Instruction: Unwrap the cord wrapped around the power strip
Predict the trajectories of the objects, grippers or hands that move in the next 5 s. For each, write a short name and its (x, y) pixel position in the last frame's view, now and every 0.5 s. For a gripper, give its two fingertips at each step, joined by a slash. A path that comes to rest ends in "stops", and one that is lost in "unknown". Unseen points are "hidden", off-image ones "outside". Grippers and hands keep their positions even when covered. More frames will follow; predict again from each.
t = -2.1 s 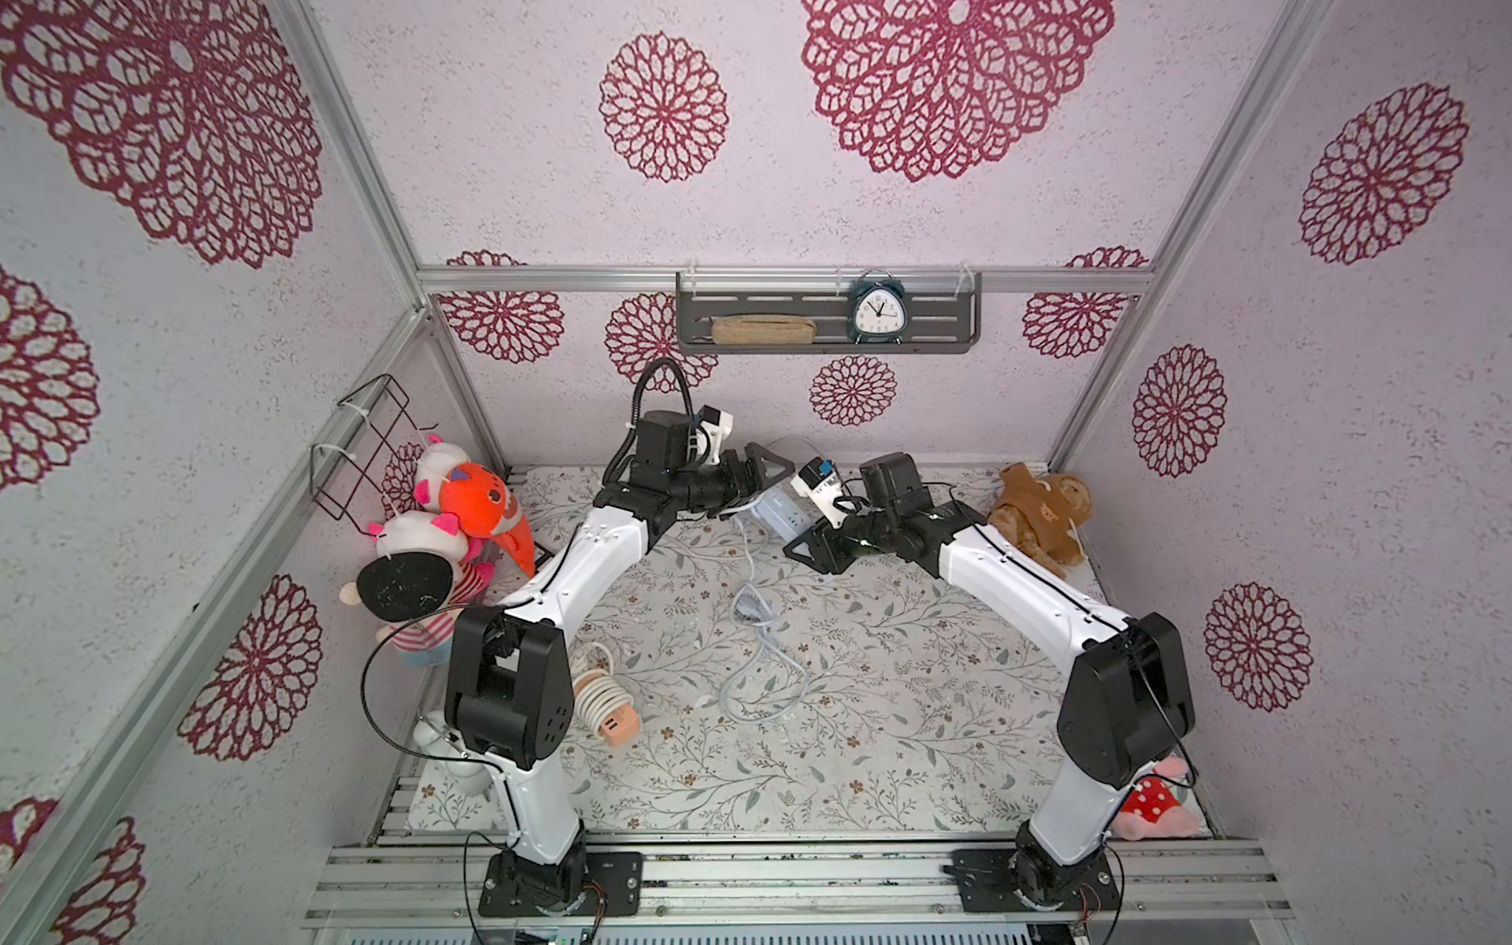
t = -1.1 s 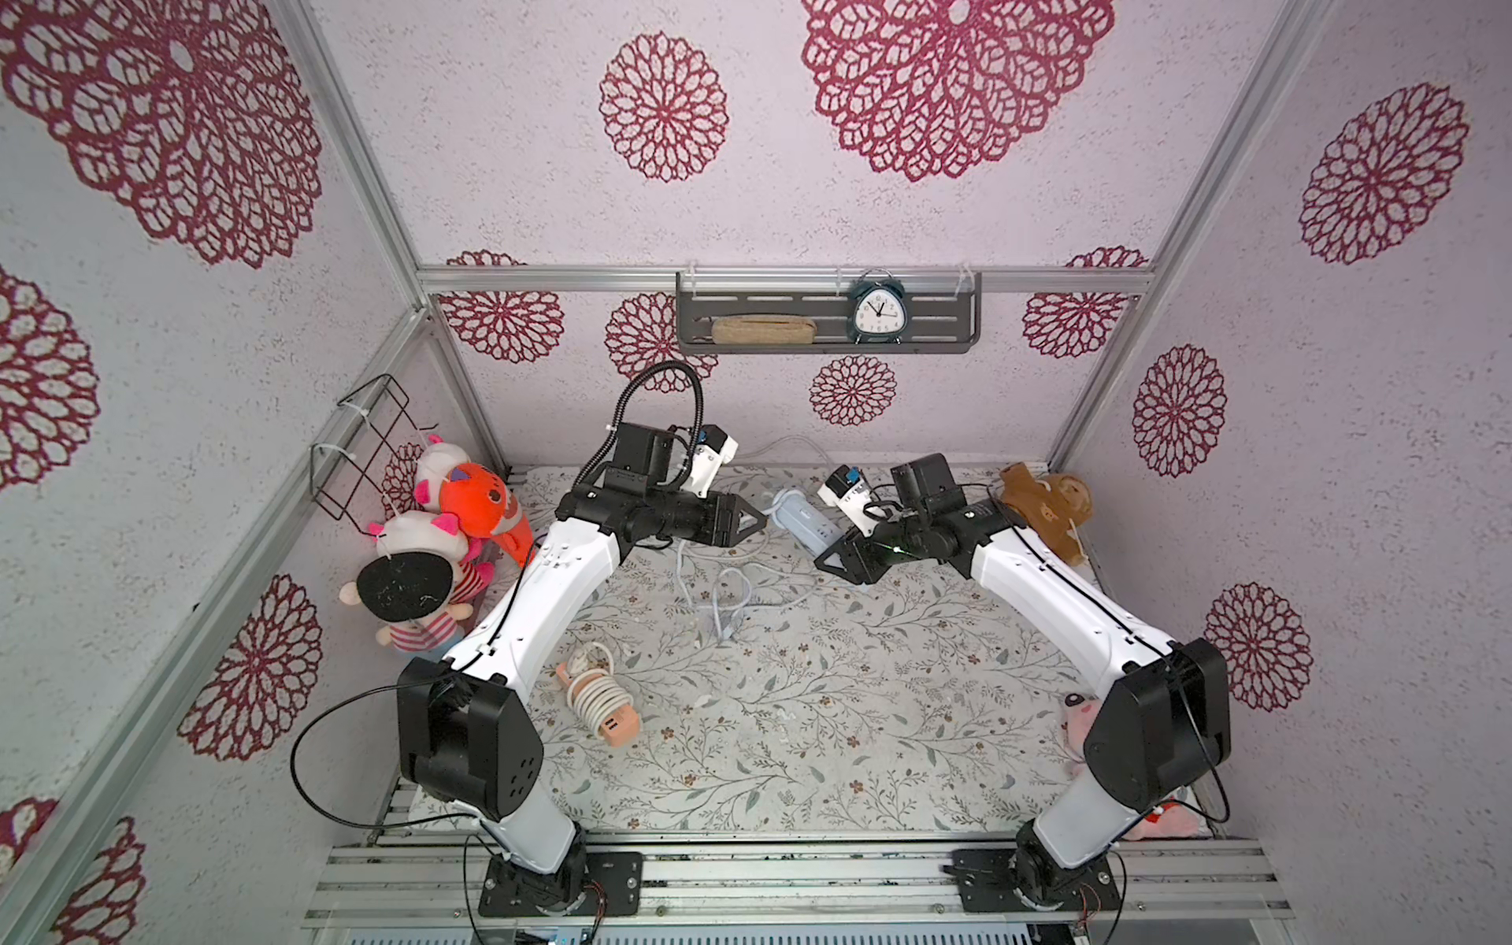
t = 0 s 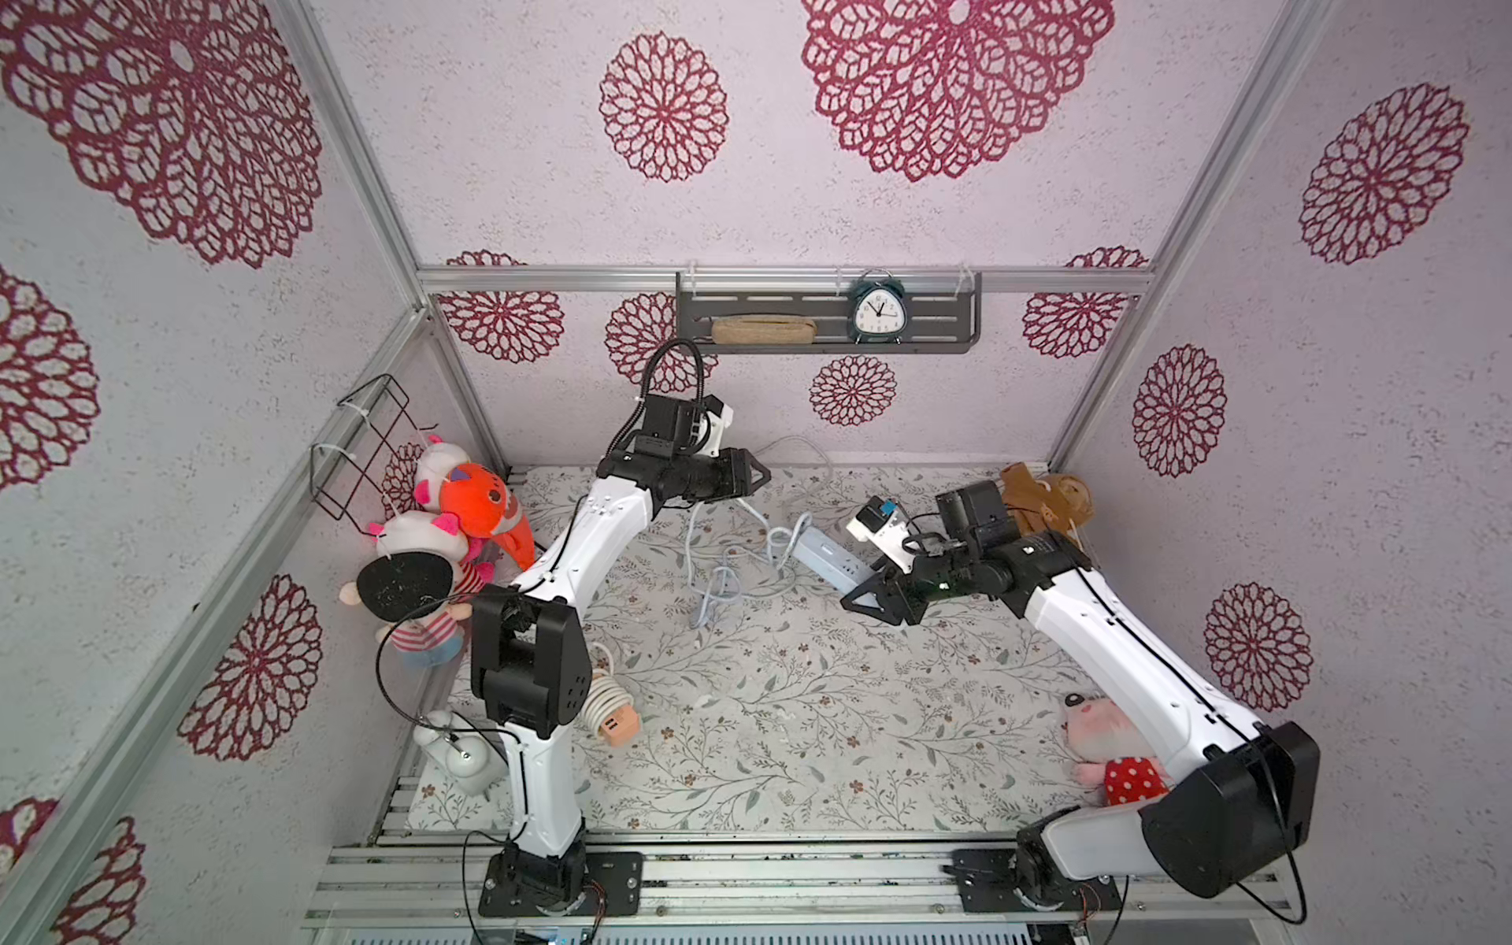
light blue power strip: (836, 565) (866, 529) (866, 518) (870, 553) (846, 595) (836, 605) (926, 534) stops
light blue power cord: (735, 555) (747, 549) (757, 552) (758, 541) (758, 543) (735, 543) (756, 534) (778, 547) (798, 554) stops
robot's left gripper: (747, 481)/(769, 476) (758, 530)/(777, 527) (778, 534)/(791, 534) (778, 489)/(793, 486) (772, 458)/(789, 448) (731, 465)/(752, 453) (714, 515)/(737, 507) (702, 502)/(753, 501) (786, 502)/(823, 517) (847, 501)/(872, 505) (833, 496)/(844, 497)
robot's right gripper: (843, 603)/(855, 585) (869, 551)/(889, 542) (864, 549)/(884, 543) (861, 570)/(881, 565) (836, 613)/(852, 607) (831, 625)/(839, 616) (908, 548)/(925, 545) (913, 553)/(932, 552) (908, 545)/(923, 549) stops

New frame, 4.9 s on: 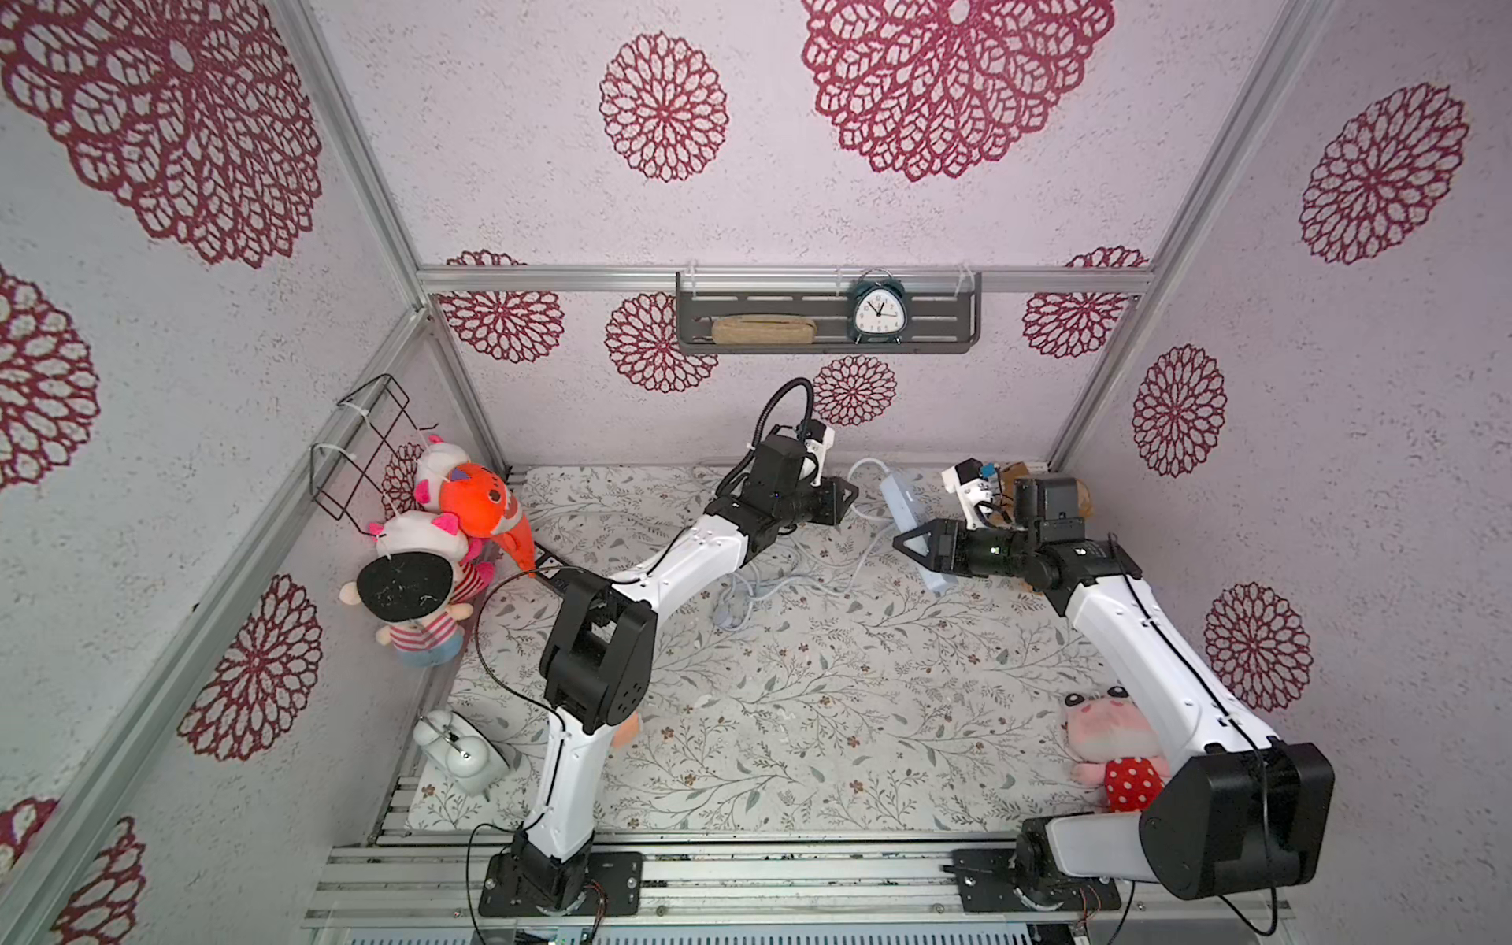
light blue power strip: (912, 532) (943, 524) (981, 549) (999, 567) (999, 574) (999, 577) (1019, 580) (1075, 609) (1080, 628) (1068, 640) (1056, 652)
light blue power cord: (796, 553) (815, 560) (823, 571) (829, 578) (832, 579) (832, 580) (827, 579) (819, 576) (814, 577) stops
robot's left gripper: (841, 489)/(854, 490) (797, 491)/(809, 493) (705, 582)/(732, 582) (704, 605)/(726, 602) (701, 613)/(732, 608) (716, 619)/(742, 613) (711, 611)/(732, 607) (634, 578)/(652, 567) (560, 570)/(577, 555) (483, 562)/(508, 550) (606, 560)/(629, 551)
robot's right gripper: (896, 542)/(912, 546) (924, 538)/(946, 540) (968, 559)/(995, 562) (976, 579)/(1004, 585) (977, 585)/(1004, 590) (975, 588)/(1002, 593) (989, 593)/(1018, 599) (1052, 601)/(1081, 613) (1090, 629)/(1119, 646) (1094, 637)/(1122, 655) (1034, 640)/(1062, 652)

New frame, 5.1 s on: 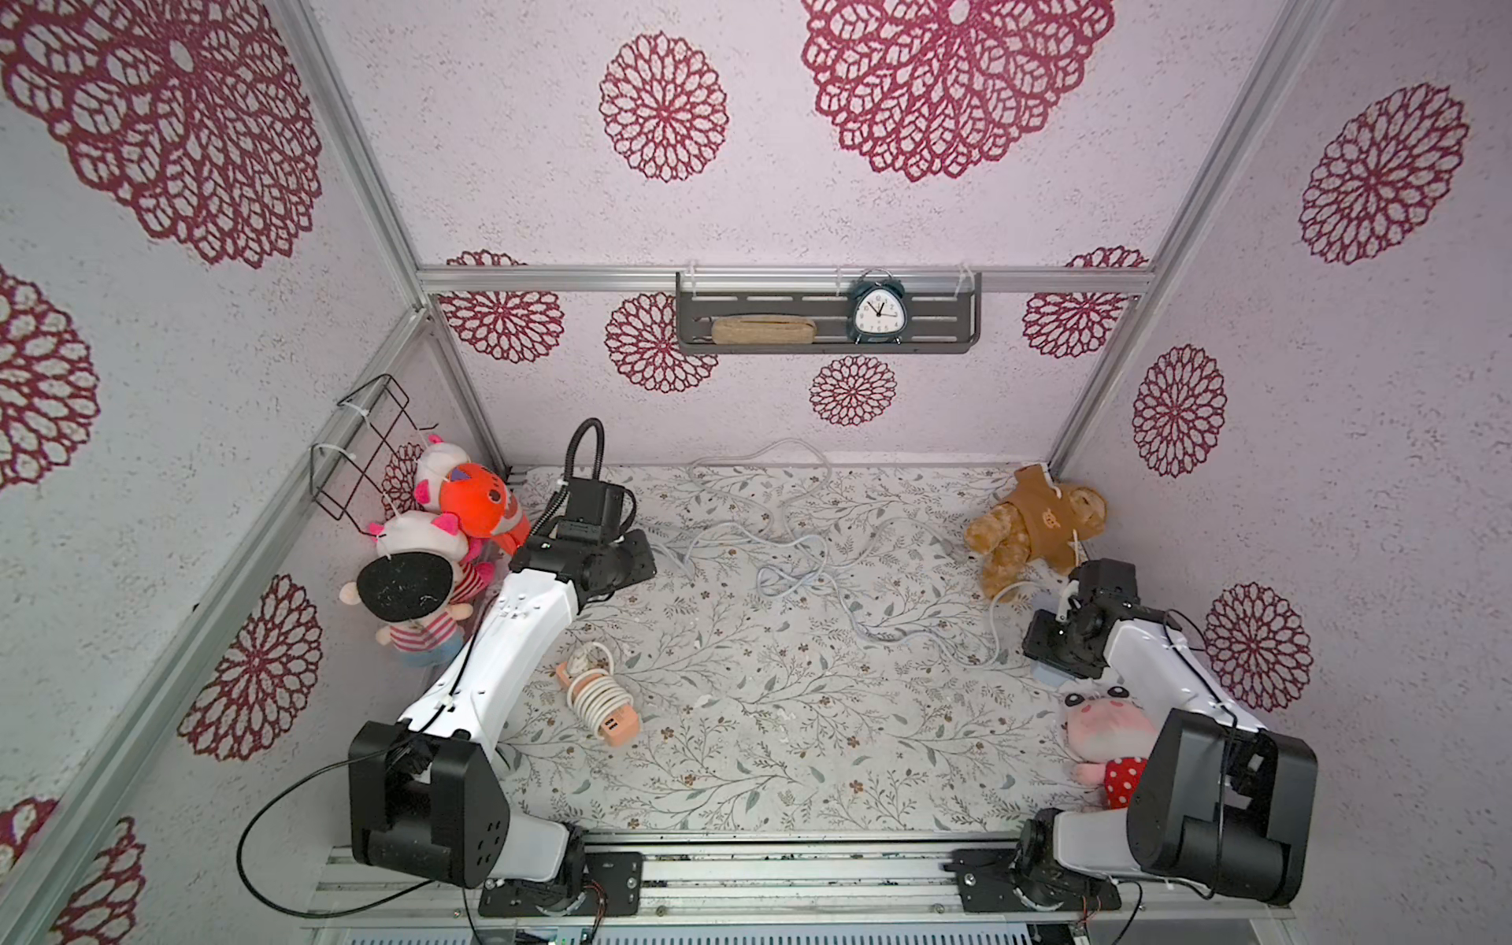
light blue power strip: (1054, 654) (1018, 651) (1008, 653) stops
robot's left gripper: (623, 567)/(646, 559) (626, 601)/(647, 592) (616, 622)/(646, 608) (619, 625)/(656, 607) (619, 619)/(662, 600) (587, 639)/(636, 618) (596, 669)/(640, 651) (605, 681)/(638, 665) (742, 514)/(764, 507) (773, 549)/(810, 543) (796, 578)/(827, 573)
robot's right gripper: (1024, 645)/(1051, 656) (983, 656)/(1011, 663) (986, 664)/(1013, 670) (995, 660)/(1025, 668) (993, 629)/(1035, 640) (946, 603)/(983, 611) (869, 595)/(895, 595) (857, 594)/(877, 593) (828, 617)/(846, 615) (848, 614)/(866, 614) (860, 618)/(876, 619)

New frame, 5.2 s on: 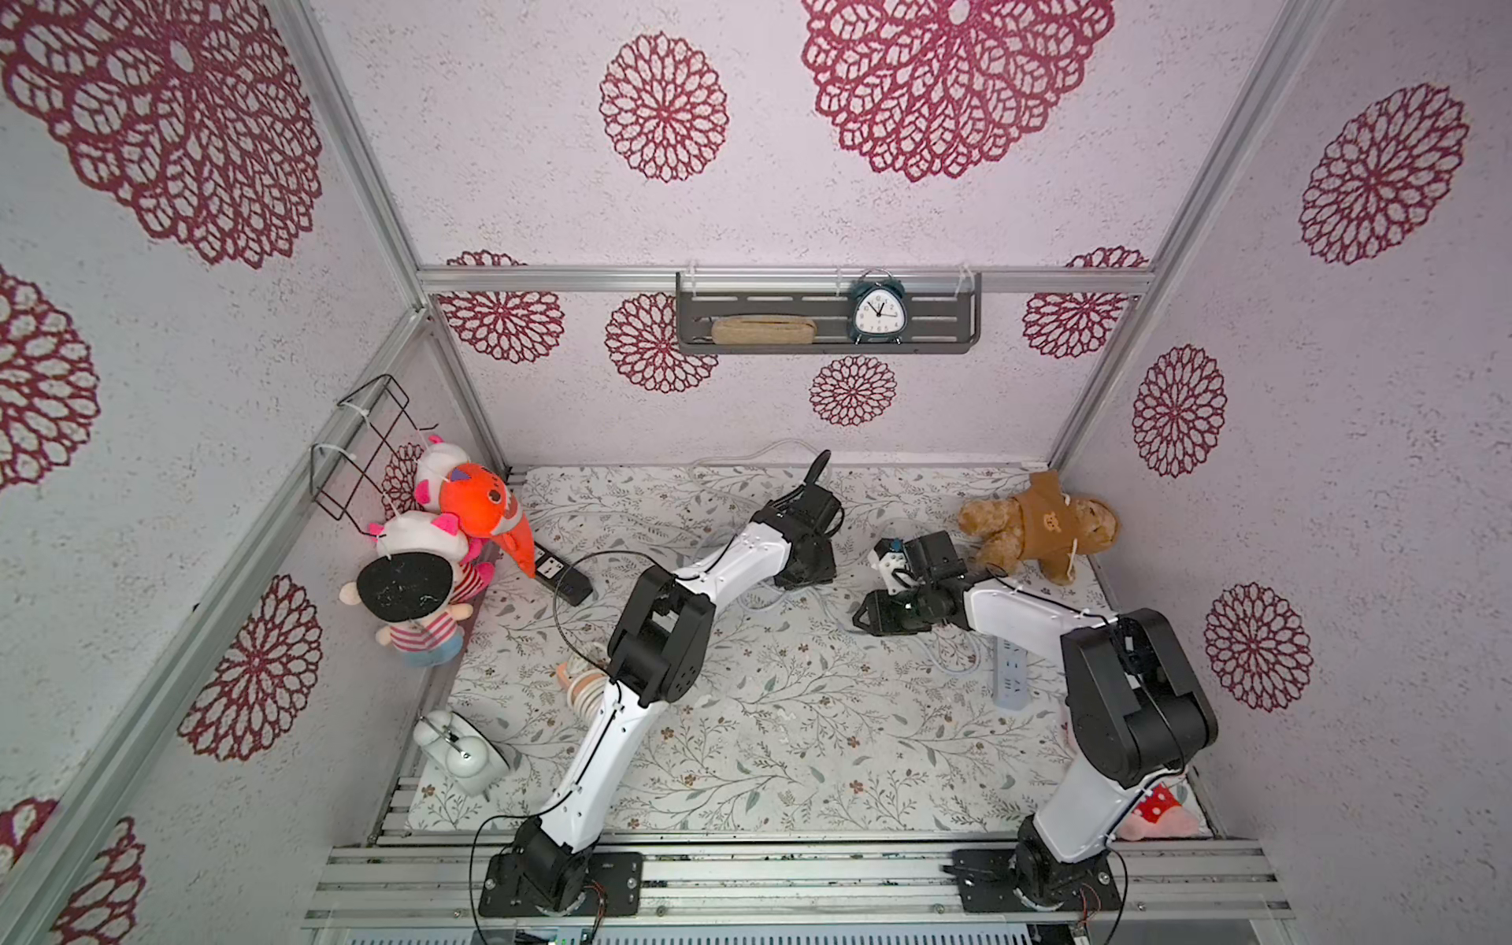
robot's left gripper: (804, 579)/(824, 575) (812, 577)/(816, 576) (817, 560)/(820, 559) (719, 562)/(723, 560) (681, 576)/(685, 574) (674, 570)/(678, 568) (696, 568)/(703, 565) (676, 581)/(708, 569) (669, 553)/(715, 538) (652, 549)/(703, 536) (606, 594)/(661, 581)
robot's right gripper: (853, 622)/(869, 622) (833, 625)/(856, 622) (829, 617)/(834, 616) (870, 599)/(873, 599) (895, 588)/(898, 588) (903, 590)/(906, 590) (917, 583)/(930, 585) (916, 580)/(944, 583) (917, 553)/(951, 555) (919, 565)/(950, 565) (914, 567)/(947, 567)

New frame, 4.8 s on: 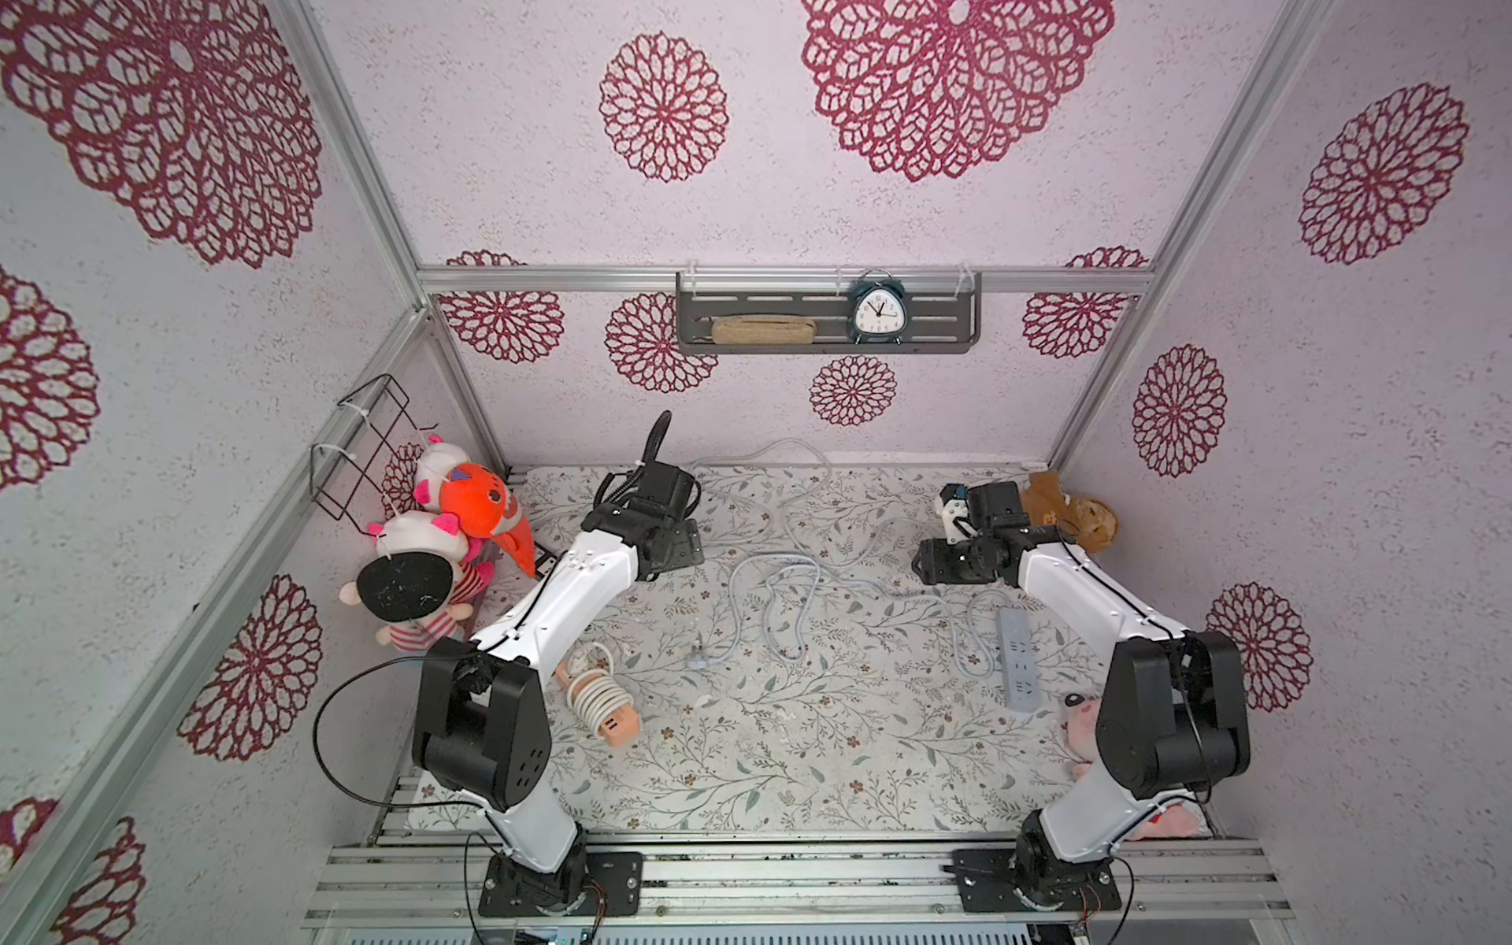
pink power strip with white cord: (600, 699) (600, 699) (602, 698) (610, 692) (630, 667) (675, 602) (732, 591) (740, 587) (747, 584) stops
robot's left gripper: (632, 561)/(685, 548) (585, 681)/(648, 656) (582, 725)/(634, 685) (589, 724)/(638, 687) (601, 705)/(638, 686) (664, 616)/(705, 621) (713, 610)/(747, 624) (727, 599)/(761, 617) (725, 590)/(766, 613) (729, 583)/(767, 605) (733, 582)/(771, 597)
robot's right gripper: (913, 567)/(944, 567) (912, 566)/(947, 567) (906, 571)/(940, 572) (906, 572)/(940, 572) (910, 576)/(944, 576) (873, 565)/(898, 555) (801, 553)/(821, 536) (766, 548)/(786, 533) stops

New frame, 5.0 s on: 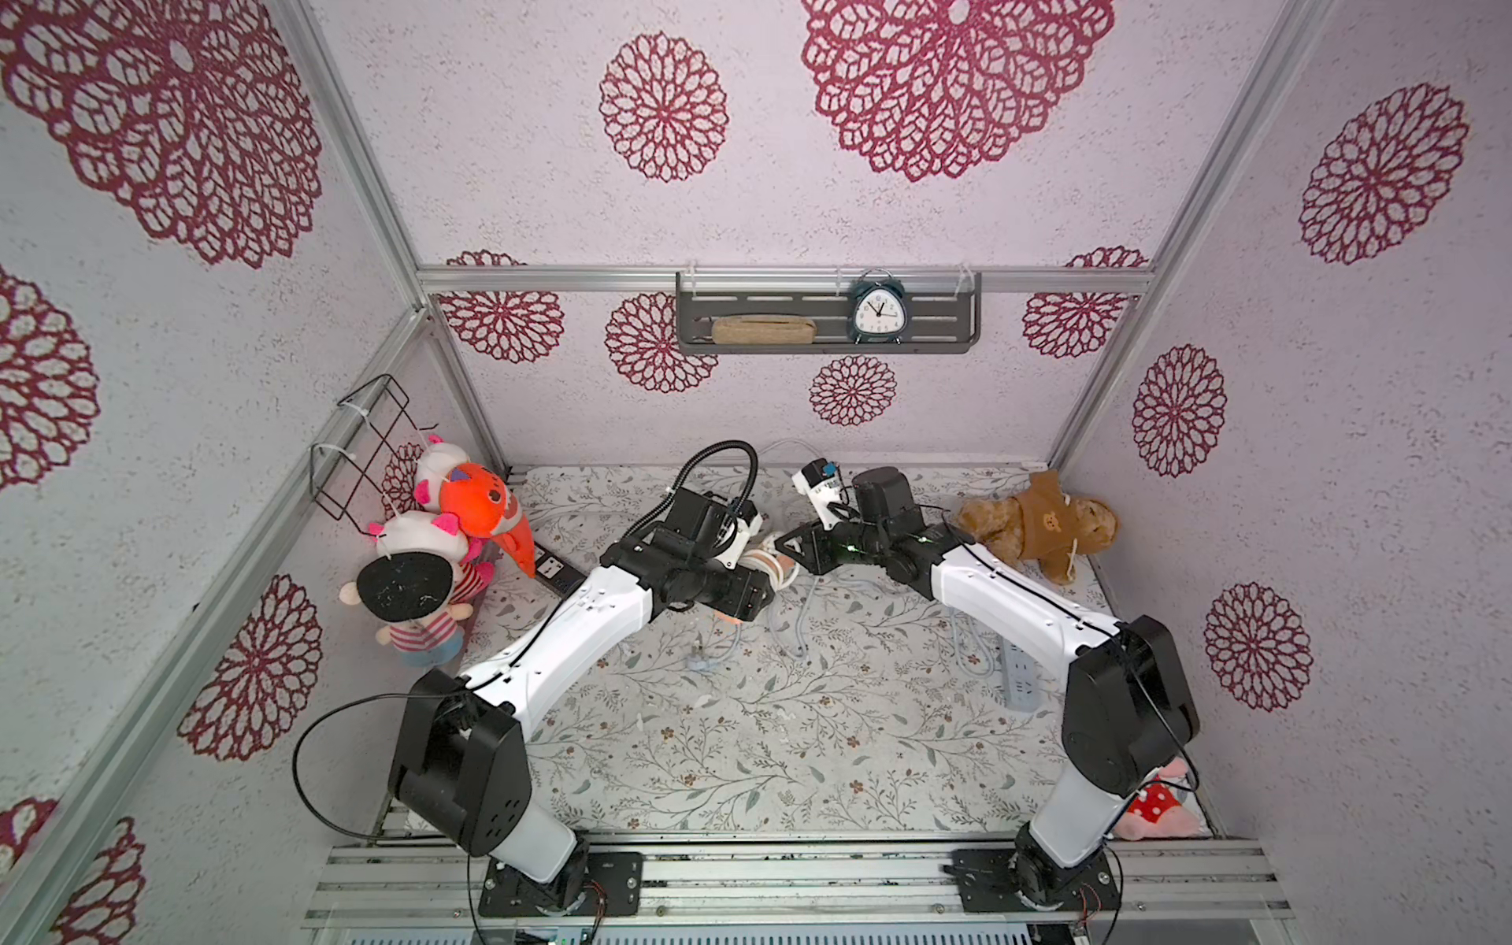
pink power strip with white cord: (754, 581) (758, 584) (756, 584) (760, 581) (764, 578) (767, 577) (772, 580) (774, 577) (779, 578) (784, 566) (789, 549)
robot's left gripper: (733, 582)/(771, 597) (740, 590)/(778, 600) (733, 582)/(774, 595) (742, 587)/(780, 591) (741, 582)/(780, 588) (749, 589)/(784, 592) (751, 589)/(784, 591) (752, 580)/(784, 581) (765, 591)/(791, 586) (745, 581)/(779, 575) (738, 572)/(780, 567)
robot's right gripper: (775, 545)/(782, 542) (780, 543)/(787, 539) (782, 537)/(789, 534) (784, 538)/(790, 532) (787, 532)/(793, 528) (787, 539)/(793, 533) (785, 537)/(791, 531) (788, 528)/(794, 524) (783, 534)/(788, 527) (802, 529)/(808, 524) (810, 513)/(815, 509)

